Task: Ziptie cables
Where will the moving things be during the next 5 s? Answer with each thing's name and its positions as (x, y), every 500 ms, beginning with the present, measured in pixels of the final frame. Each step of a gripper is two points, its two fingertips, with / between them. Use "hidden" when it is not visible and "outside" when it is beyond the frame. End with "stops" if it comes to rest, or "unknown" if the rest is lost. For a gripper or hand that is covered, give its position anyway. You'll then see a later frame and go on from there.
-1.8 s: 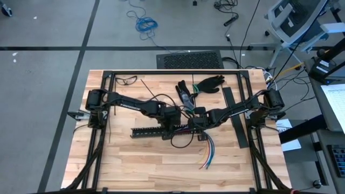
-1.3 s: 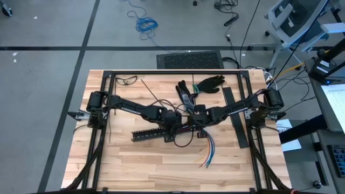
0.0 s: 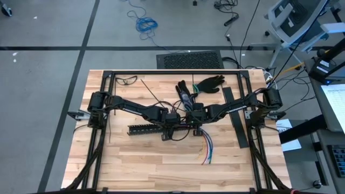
bundle of multicolored wires: (200, 137) (194, 134) (185, 130) (177, 127) (174, 127) stops
robot's left gripper: (168, 128)/(168, 128) (163, 125)/(163, 125) (151, 127)/(151, 127) (144, 124)/(144, 124) (139, 125)/(139, 125) (141, 124)/(141, 126) (141, 125)/(141, 131) (144, 126)/(143, 131) (145, 125)/(144, 130) (145, 119)/(145, 121) (151, 117)/(151, 119)

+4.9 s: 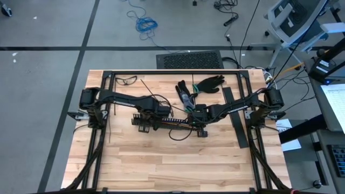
robot's left gripper: (146, 118)/(146, 120) (155, 114)/(154, 119) (162, 99)/(163, 105) (161, 97)/(162, 103) (156, 91)/(157, 96) (166, 94)/(167, 99) (165, 95)/(167, 100) (164, 90)/(166, 94) (163, 91)/(165, 95) (162, 89)/(164, 93) (162, 87)/(164, 91)
robot's right gripper: (196, 124)/(196, 124) (193, 124)/(193, 124) (196, 124)/(196, 123) (198, 126)/(198, 118) (215, 112)/(217, 103) (222, 95)/(231, 93) (222, 95)/(230, 91) (225, 99)/(233, 94) (218, 95)/(227, 94) (218, 102)/(226, 98) (219, 101)/(229, 96)

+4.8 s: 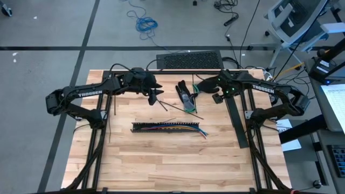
black zip tie: (227, 106) (227, 106) (227, 106) (227, 106) (227, 106) (227, 106) (226, 106) (213, 108) stops
robot's right gripper: (218, 101)/(227, 97) (222, 101)/(233, 96) (221, 104)/(232, 103) (222, 96)/(232, 95) (230, 91)/(242, 92) (227, 100)/(239, 101) (222, 105)/(233, 105) (216, 97)/(227, 97) (218, 100)/(229, 99) (217, 102)/(227, 100) (216, 97)/(226, 94)

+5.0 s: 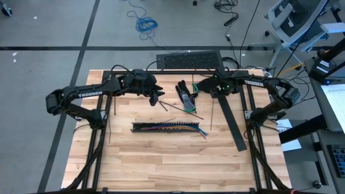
robot's right gripper: (216, 97)/(226, 94) (216, 97)/(227, 94) (217, 103)/(228, 99) (217, 103)/(228, 99) (215, 104)/(225, 100) (217, 106)/(227, 102) stops

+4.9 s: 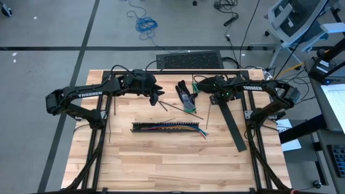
flat black duct cover: (230, 121) (230, 121) (230, 121) (230, 121) (229, 121) (221, 118) (218, 119) (214, 122) stops
robot's right gripper: (219, 105)/(226, 103) (219, 105)/(226, 103) (217, 103)/(224, 101) (216, 104)/(223, 101) (217, 102)/(223, 100) (208, 99)/(214, 97) (200, 105)/(204, 100) (196, 106)/(199, 99) (202, 106)/(206, 99) (196, 114)/(202, 107) (196, 115)/(201, 107)

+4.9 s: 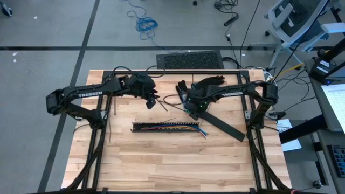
robot's right gripper: (195, 115)/(201, 107) (196, 114)/(201, 107) (196, 114)/(201, 106) (196, 115)/(202, 108) (197, 114)/(201, 108) (197, 114)/(201, 108) (198, 112)/(202, 106) (196, 115)/(200, 109) (195, 126)/(196, 119) (194, 128)/(195, 121) (195, 130)/(196, 122)

